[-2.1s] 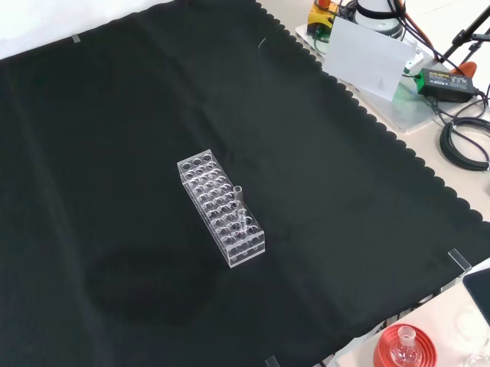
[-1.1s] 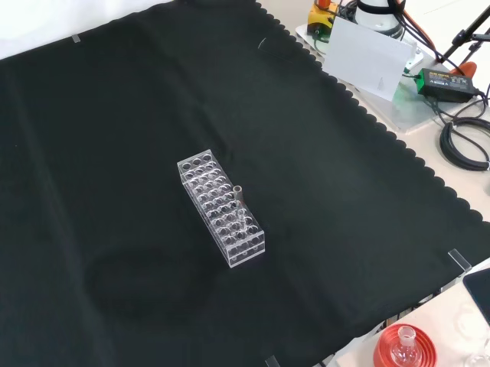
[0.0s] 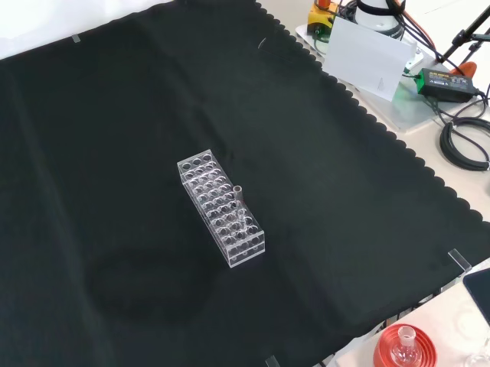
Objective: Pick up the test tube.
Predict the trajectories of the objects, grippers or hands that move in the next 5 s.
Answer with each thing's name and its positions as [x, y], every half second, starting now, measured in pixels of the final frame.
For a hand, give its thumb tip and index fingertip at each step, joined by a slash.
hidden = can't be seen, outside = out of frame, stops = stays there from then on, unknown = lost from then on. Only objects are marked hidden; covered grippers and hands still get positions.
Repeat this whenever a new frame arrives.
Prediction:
five-fingered robot hand: outside outside outside outside [224, 33]/[155, 25] [228, 67]/[159, 69] [237, 91]/[172, 101] [249, 118]/[186, 131] [260, 145]/[200, 160] [269, 168]/[212, 186] [273, 176]/[218, 193]

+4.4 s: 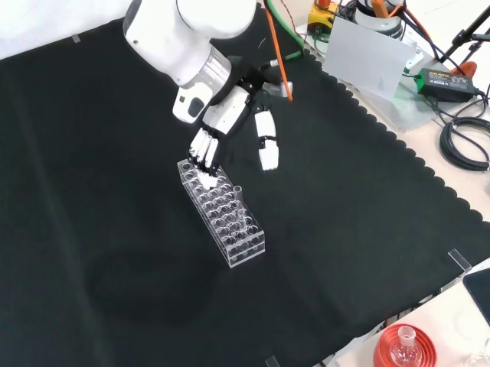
five-fingered robot hand: [269, 167]/[211, 184] [272, 174]/[217, 191] [276, 182]/[223, 199] [279, 190]/[228, 206] [269, 192]/[230, 203] [258, 194]/[231, 201] [250, 196]/[234, 199] [253, 196]/[237, 199] [253, 196]/[237, 199] [252, 197]/[237, 200] [249, 192]/[235, 195]

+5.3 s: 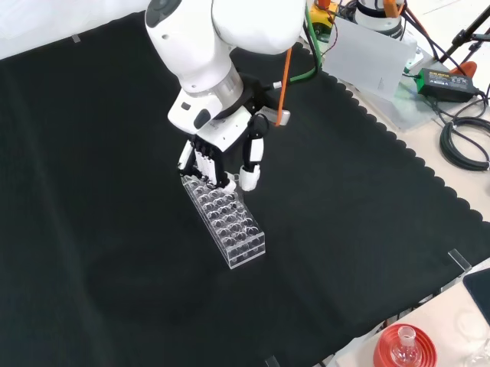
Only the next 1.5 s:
clear glass test tube: [240, 200] [237, 190] [229, 182] [227, 162]
five-fingered robot hand: [247, 187]/[232, 188] [243, 177]/[229, 179] [242, 167]/[229, 168] [243, 145]/[230, 144]

